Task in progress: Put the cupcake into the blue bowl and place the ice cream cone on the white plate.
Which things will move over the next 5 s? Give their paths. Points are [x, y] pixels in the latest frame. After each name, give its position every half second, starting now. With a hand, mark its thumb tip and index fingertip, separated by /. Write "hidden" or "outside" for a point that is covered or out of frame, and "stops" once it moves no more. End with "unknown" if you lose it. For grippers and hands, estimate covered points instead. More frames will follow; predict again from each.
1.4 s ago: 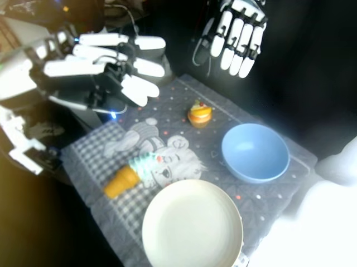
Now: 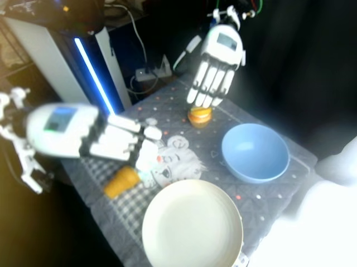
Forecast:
orange cupcake: [200, 115] [200, 115] [200, 115] [200, 115] [200, 113] [204, 107] [208, 101] [218, 96] [251, 99] [276, 106] [270, 131]
mint ice cream cone: [132, 175] [132, 175] [132, 175] [132, 175] [132, 173] [133, 166] [133, 160] [141, 157] [174, 170] [200, 183] [200, 197]
left robot hand: [131, 131]/[161, 135] [119, 139]/[157, 155] [117, 142]/[160, 161] [120, 153]/[159, 168] [123, 161]/[158, 173] [124, 159]/[155, 167] [126, 157]/[151, 162] [133, 157]/[156, 160] [164, 167]/[190, 175] [188, 177]/[219, 191] [182, 186]/[225, 212]
right robot hand: [176, 72]/[189, 102] [171, 79]/[182, 113] [171, 84]/[184, 119] [173, 86]/[185, 121] [176, 88]/[187, 121] [186, 86]/[192, 109] [195, 85]/[197, 98] [208, 85]/[207, 89] [237, 90]/[242, 91] [259, 98]/[272, 99] [254, 114]/[283, 131]

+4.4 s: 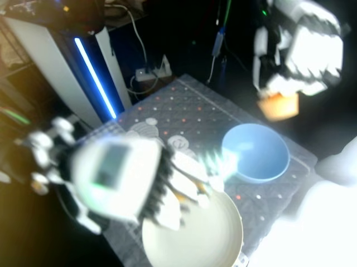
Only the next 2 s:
orange cupcake: [277, 101] [271, 126] [266, 151] [255, 161] [251, 157]
mint ice cream cone: [200, 180] [200, 194] [200, 208] [197, 220] [197, 222]
left robot hand: [189, 176]/[218, 186] [183, 184]/[224, 207] [178, 193]/[231, 228] [178, 182]/[242, 220] [155, 176]/[214, 178]
right robot hand: [260, 95]/[270, 93] [255, 110]/[281, 125] [250, 126]/[292, 157] [236, 128]/[295, 164] [224, 105]/[278, 120]

